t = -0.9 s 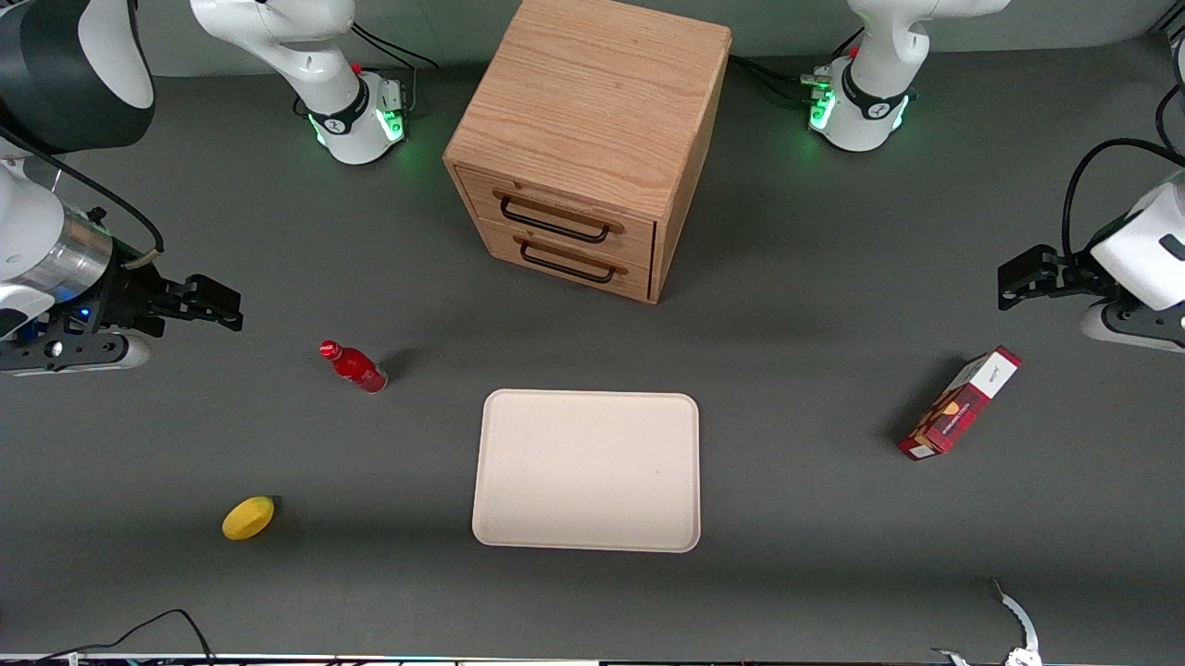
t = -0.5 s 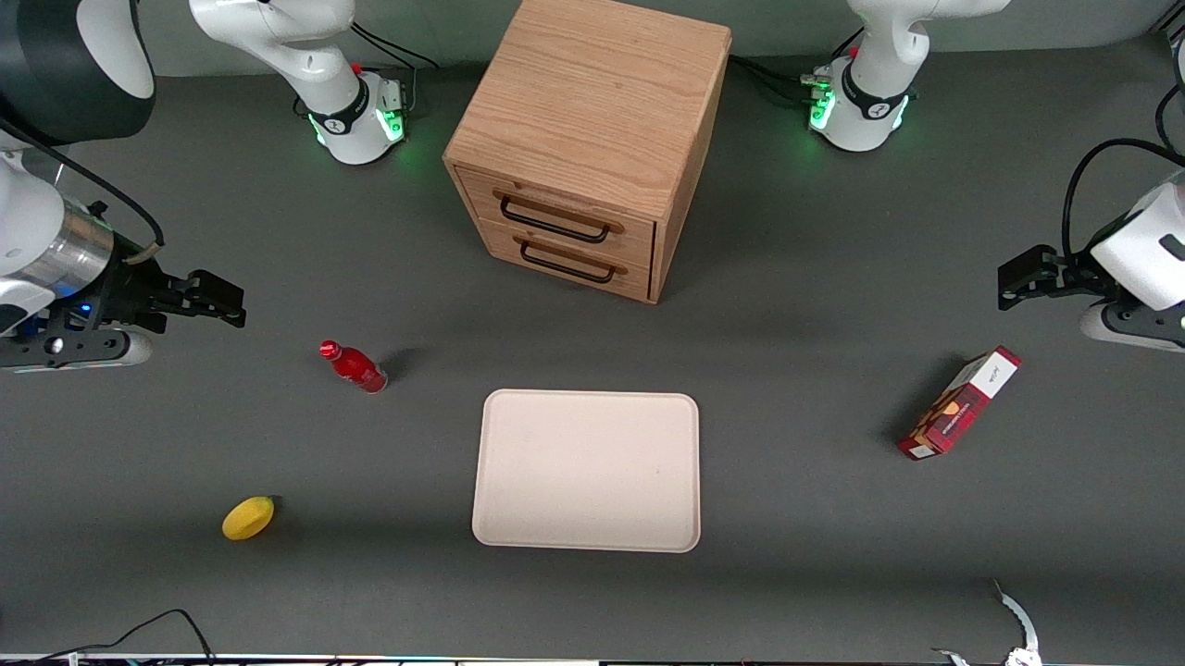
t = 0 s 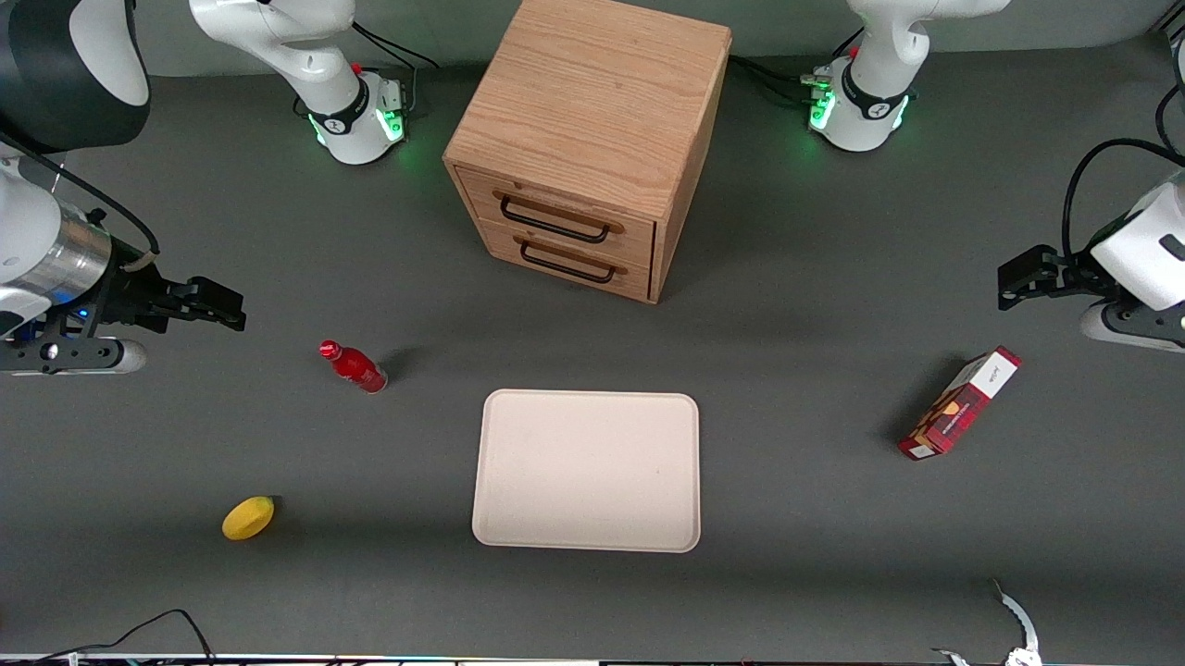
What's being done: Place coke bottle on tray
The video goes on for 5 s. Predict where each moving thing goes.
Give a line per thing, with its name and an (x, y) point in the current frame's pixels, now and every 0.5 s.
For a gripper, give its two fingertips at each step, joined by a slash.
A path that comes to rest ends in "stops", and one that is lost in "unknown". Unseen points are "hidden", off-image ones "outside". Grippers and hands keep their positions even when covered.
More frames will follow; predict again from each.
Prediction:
red coke bottle: (354, 366) (354, 366) (354, 366) (354, 366) (354, 366) (354, 366) (352, 368) (322, 371) (278, 347) (313, 375) (410, 429)
gripper: (170, 326)/(241, 324) (219, 372)/(284, 370) (286, 383)/(342, 380) (308, 354)/(361, 350) (306, 350)/(357, 342) (314, 350)/(350, 344) (321, 350)/(339, 347) (289, 351)/(309, 348) (231, 317)/(255, 313) (264, 351)/(288, 346) (382, 407)/(404, 402)

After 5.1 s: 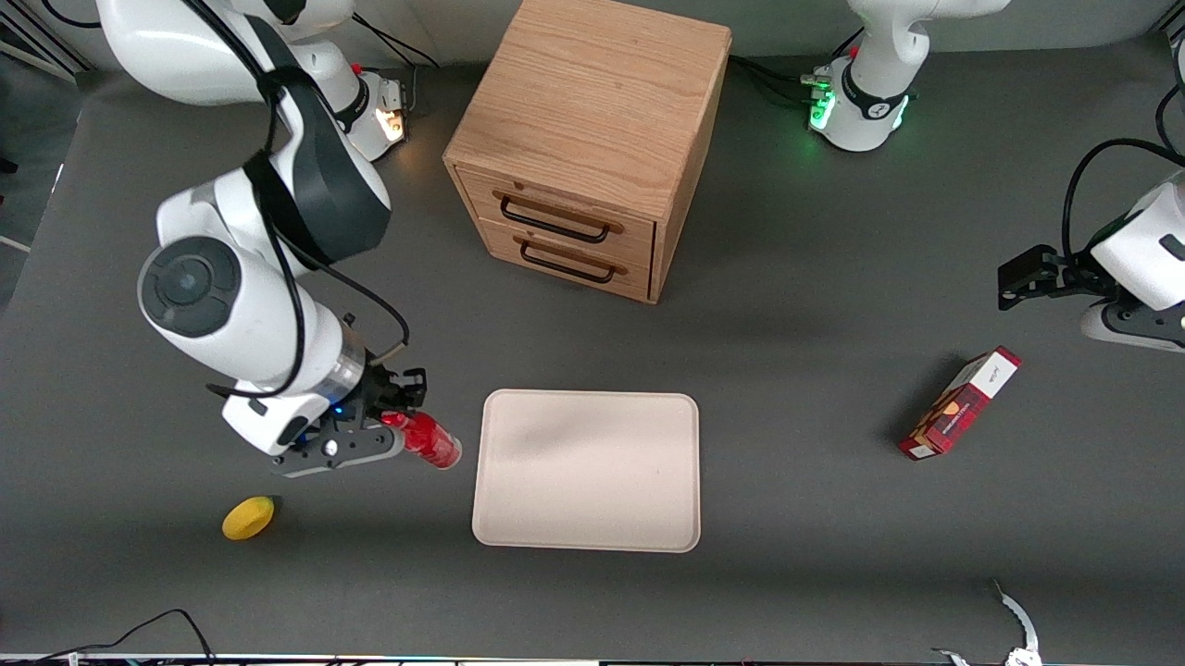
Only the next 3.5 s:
red coke bottle: (424, 437) (471, 473) (480, 481) (487, 490) (488, 499) stops
gripper: (388, 415)/(410, 410) (447, 455)/(467, 451) (459, 464)/(478, 461) (459, 471)/(478, 467) (456, 476)/(482, 470) (438, 480)/(494, 469) (344, 441)/(408, 433) (196, 345)/(267, 340)

